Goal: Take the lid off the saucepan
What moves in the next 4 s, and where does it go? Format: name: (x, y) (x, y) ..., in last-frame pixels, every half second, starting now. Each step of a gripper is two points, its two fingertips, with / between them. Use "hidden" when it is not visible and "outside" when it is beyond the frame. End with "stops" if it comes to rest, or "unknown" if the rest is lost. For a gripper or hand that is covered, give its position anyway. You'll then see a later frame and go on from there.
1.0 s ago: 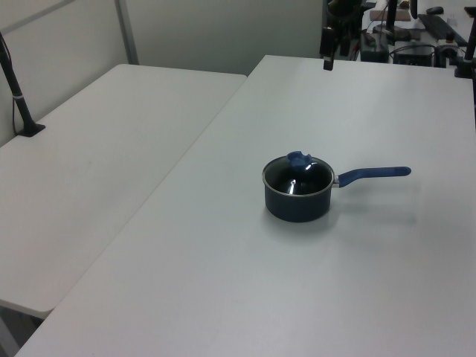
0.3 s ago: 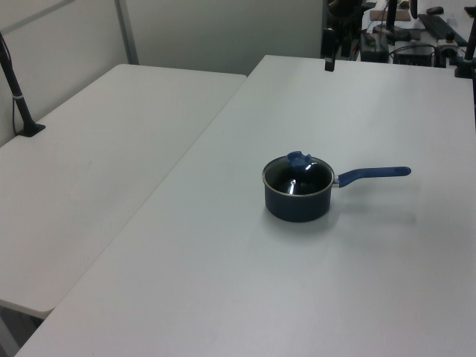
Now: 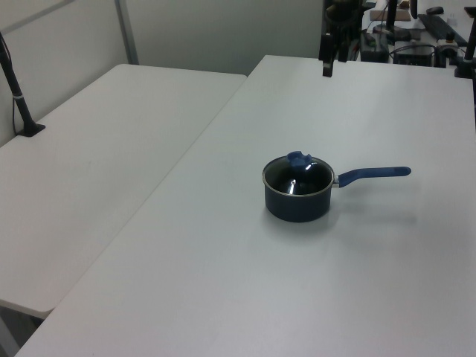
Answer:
glass lid with blue knob: (298, 174) (298, 174) (298, 174) (298, 174) (299, 161) (320, 132) (327, 141) (321, 154) (321, 154)
gripper: (341, 64)/(327, 78) (318, 116)/(301, 132) (305, 151)/(286, 168) (305, 160)/(291, 173) (303, 147)/(292, 158) (326, 116)/(318, 126) (330, 130)/(323, 140) (325, 137)/(316, 150) (327, 98)/(314, 112)

